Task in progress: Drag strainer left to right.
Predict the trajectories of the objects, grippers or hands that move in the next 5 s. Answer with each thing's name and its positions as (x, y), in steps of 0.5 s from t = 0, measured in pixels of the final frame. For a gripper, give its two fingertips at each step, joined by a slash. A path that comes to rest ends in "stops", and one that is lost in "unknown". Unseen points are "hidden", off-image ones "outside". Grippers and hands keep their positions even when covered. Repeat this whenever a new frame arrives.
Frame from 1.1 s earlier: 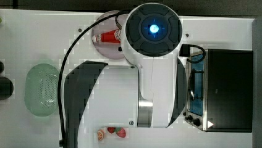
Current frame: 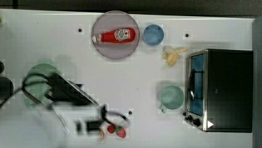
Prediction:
green oval strainer: (43, 90) (43, 90) (43, 90) (53, 90) (61, 93) (60, 99) (46, 117) stops
gripper: (98, 111)/(74, 91) (61, 103)/(46, 88) (56, 98)/(49, 79) (66, 96)/(64, 79) (75, 99)/(75, 82) (84, 100)/(84, 84) (102, 95)/(104, 79) (119, 94)/(121, 78) (131, 97)/(133, 80) (146, 98)/(148, 82) (157, 100)/(159, 83)

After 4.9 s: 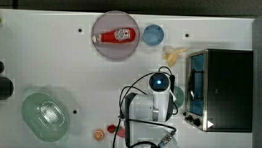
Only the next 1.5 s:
gripper: (156, 100)/(157, 83) (154, 97)/(151, 81) (152, 98)/(142, 78) (162, 106)/(143, 83)

